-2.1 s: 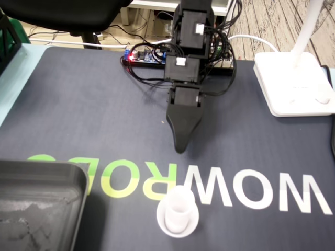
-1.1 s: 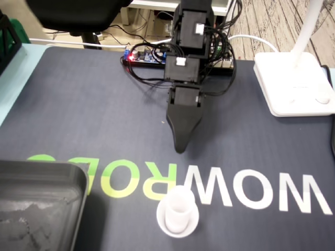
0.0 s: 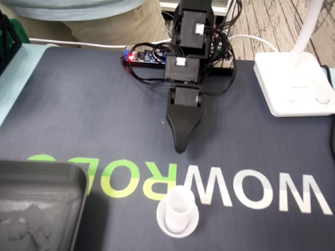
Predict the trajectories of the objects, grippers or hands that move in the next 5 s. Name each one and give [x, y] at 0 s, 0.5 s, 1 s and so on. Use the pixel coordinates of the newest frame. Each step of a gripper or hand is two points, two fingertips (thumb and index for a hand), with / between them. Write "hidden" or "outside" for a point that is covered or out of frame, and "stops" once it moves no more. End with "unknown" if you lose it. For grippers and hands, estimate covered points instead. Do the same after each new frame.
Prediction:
black robot gripper: [180, 151]/[180, 153] [180, 151]/[180, 153] [180, 151]/[180, 153] [180, 151]/[180, 153] [180, 151]/[181, 153] [181, 152]/[181, 153] [172, 153]/[187, 153] [163, 145]/[212, 143] [159, 157]/[208, 157] [155, 169]/[205, 171] [156, 193]/[206, 196]

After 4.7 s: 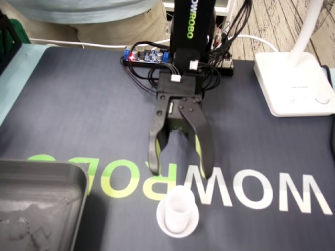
white plastic tube: [179, 209] [179, 209] [179, 208] [176, 205] [173, 200] [170, 195] [173, 185] [176, 184] [175, 185] [177, 182] [141, 174]
small white cup: [177, 215] [177, 215] [177, 215] [172, 212] [167, 207] [162, 201] [166, 193] [173, 190] [175, 191] stops
black robot gripper: [157, 174]/[206, 178] [156, 205]/[207, 209] [157, 233]/[206, 236] [159, 241]/[202, 246] [156, 233]/[193, 238] [153, 225]/[183, 230] [158, 213]/[183, 218] [162, 208]/[187, 212] [162, 208]/[185, 212] [164, 205]/[188, 209] [111, 199]/[132, 204]

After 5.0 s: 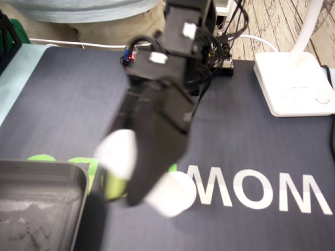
white plastic tube: [141, 174] hidden hidden hidden hidden [110, 167] [169, 167] [187, 178] [184, 185] [183, 217] [194, 238]
small white cup: [176, 191] [176, 191] [176, 191] [176, 191] [176, 191] [176, 191] [176, 191] [176, 191] [176, 191] [176, 203] [195, 225]
black robot gripper: [111, 199]/[132, 204] outside outside outside outside [66, 183]/[89, 188] [149, 193]/[174, 198] [173, 208]/[198, 211] [169, 215]/[193, 218] [155, 213]/[196, 219] [157, 208]/[203, 213]

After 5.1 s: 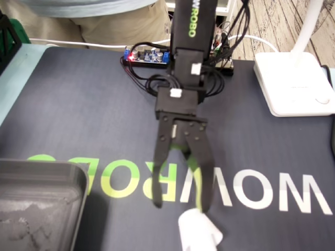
white plastic tube: [197, 242] [196, 242] [196, 242] [196, 242] [196, 242] [196, 242] [196, 242] hidden hidden [234, 248] hidden
small white cup: [199, 230] [198, 230] [198, 231] [198, 231] [198, 231] [198, 231] [198, 231] hidden hidden [197, 219] hidden
black robot gripper: [158, 207]/[204, 212] [163, 185]/[186, 189] [171, 169]/[179, 173] [179, 160]/[185, 164] [181, 152]/[185, 154] stops
human hand: outside outside outside outside outside outside outside outside [237, 234]/[225, 250] [216, 205]/[215, 250] [280, 231]/[264, 250]

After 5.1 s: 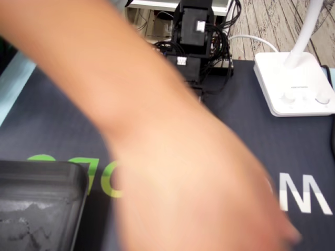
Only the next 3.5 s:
human hand: [297, 239]/[277, 250] [251, 220]/[255, 240] [216, 207]/[234, 234] [203, 199]/[220, 237] [199, 193]/[226, 245] outside outside outside

